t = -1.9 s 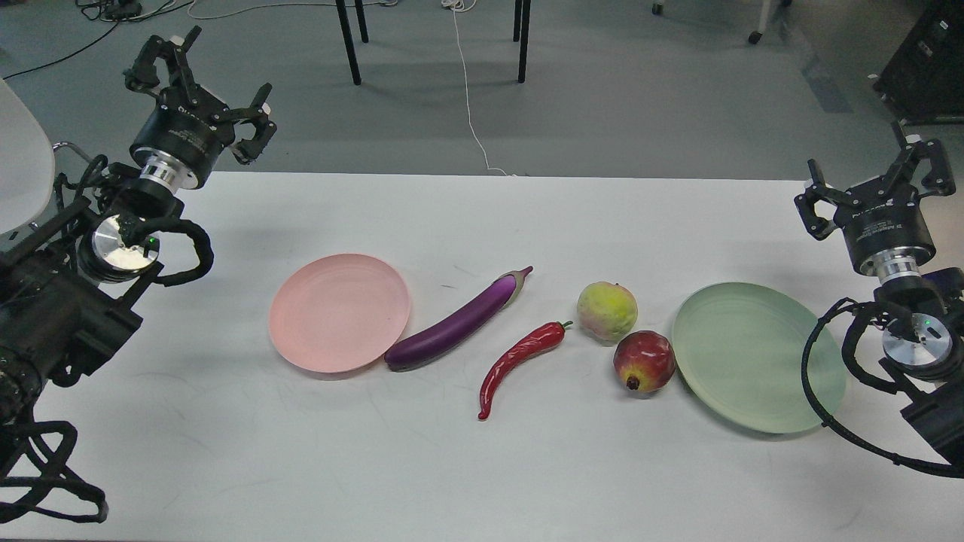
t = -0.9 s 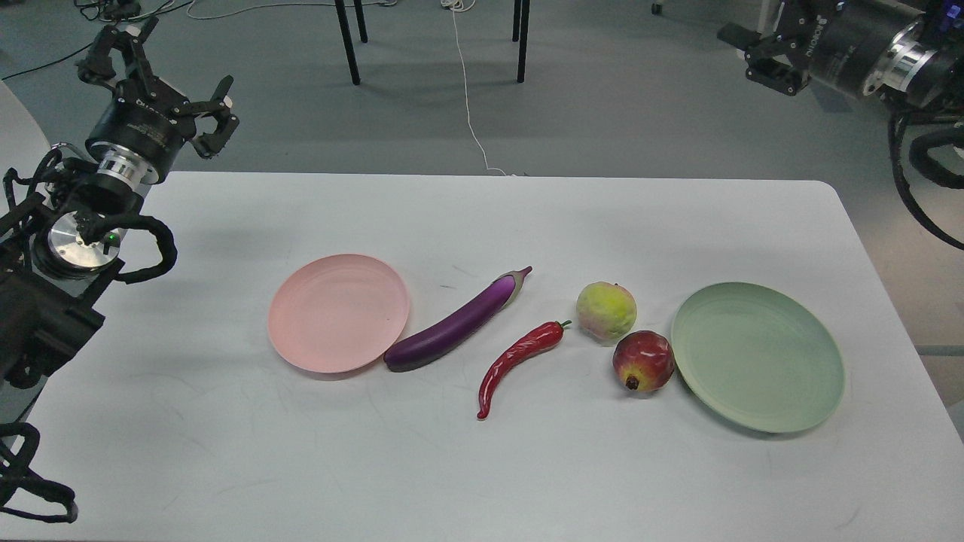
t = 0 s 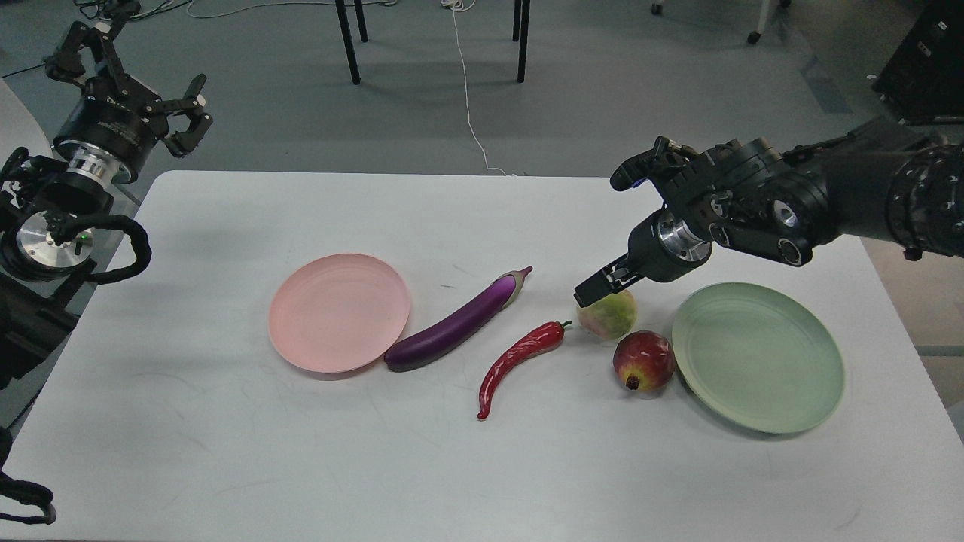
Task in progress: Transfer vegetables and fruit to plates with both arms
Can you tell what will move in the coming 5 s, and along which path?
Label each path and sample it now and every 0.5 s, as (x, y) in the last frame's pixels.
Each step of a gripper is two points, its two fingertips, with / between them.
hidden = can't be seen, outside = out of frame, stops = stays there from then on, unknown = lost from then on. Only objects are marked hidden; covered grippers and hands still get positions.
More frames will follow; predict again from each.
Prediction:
green-yellow peach: (607, 312) (604, 310) (638, 270) (762, 307) (734, 307) (717, 323) (738, 337) (738, 337) (733, 336) stops
dark red pomegranate: (645, 363) (645, 363) (645, 363) (645, 363) (645, 363) (645, 363) (643, 363) (636, 367) (677, 348) (771, 379) (783, 384)
robot's right gripper: (578, 301)/(623, 278) (584, 328)/(618, 308) (626, 278)/(652, 267) (738, 324)/(776, 314) (716, 322)/(764, 310) (625, 311)/(671, 297) (621, 359)/(664, 337) (615, 375)/(643, 357) (651, 343)/(681, 328) (764, 392)/(805, 371) (750, 374)/(795, 351)

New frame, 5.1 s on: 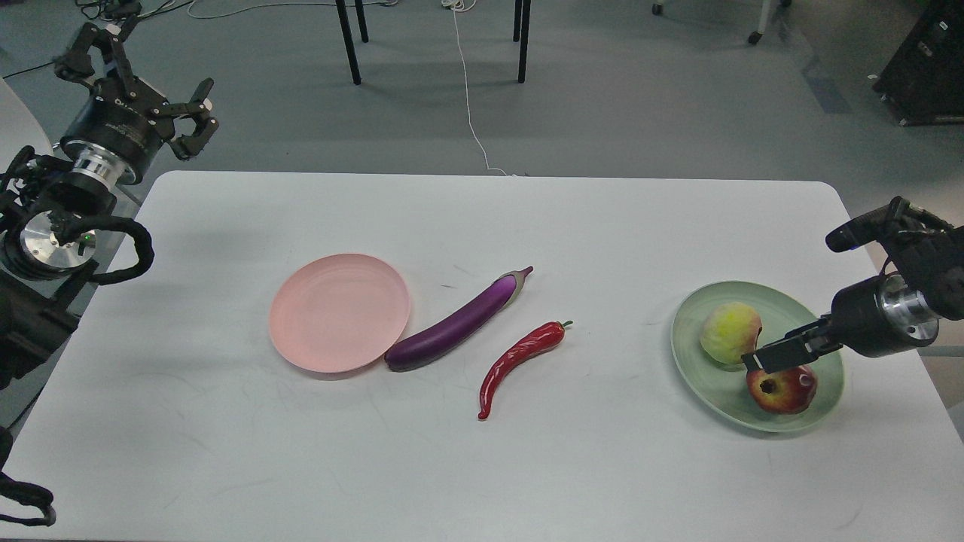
dark red pomegranate: (782, 384) (781, 388) (774, 391) stops
purple eggplant: (458, 324) (458, 324) (458, 324) (458, 324) (458, 324) (458, 324) (458, 324) (458, 322) (478, 282) (430, 247) (378, 294)
robot's left gripper: (146, 25)/(214, 82) (275, 46)/(287, 112) (470, 260)/(428, 241) (511, 344)/(475, 297) (508, 362)/(474, 314) (506, 352)/(470, 306) (488, 331)/(475, 315) (479, 322)/(477, 319) (497, 296)/(496, 295) (386, 260)/(382, 255) (362, 312)/(334, 282)
robot's right gripper: (741, 348)/(787, 327) (665, 155)/(693, 185) (762, 84)/(723, 147) (868, 133)/(803, 185) (879, 123)/(811, 176) (878, 120)/(809, 174) (875, 116)/(806, 171) (875, 115)/(807, 170) (885, 108)/(814, 163) (886, 97)/(814, 153) (886, 96)/(814, 152)

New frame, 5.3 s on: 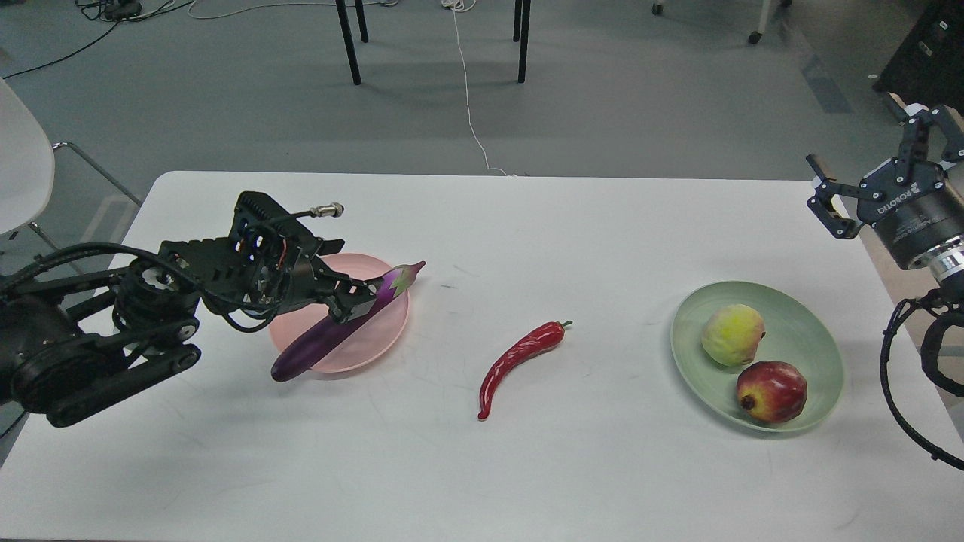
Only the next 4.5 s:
red chili pepper: (517, 358) (517, 358) (509, 355) (447, 333) (384, 311) (357, 305) (360, 317) (362, 333) stops
robot's left gripper: (384, 285)/(341, 249) (555, 310)/(519, 262) (533, 361)/(511, 328) (507, 345)/(503, 340) (375, 296)/(369, 288) (365, 310)/(354, 295) (364, 322)/(341, 291) (365, 321)/(341, 289) (375, 195)/(325, 180) (343, 64)/(344, 126)
robot's right gripper: (887, 96)/(815, 152) outside/(906, 175) outside/(906, 189) outside/(909, 184) outside/(906, 176) outside/(913, 173) outside/(913, 173) outside/(914, 173) outside/(933, 146) outside/(874, 116)

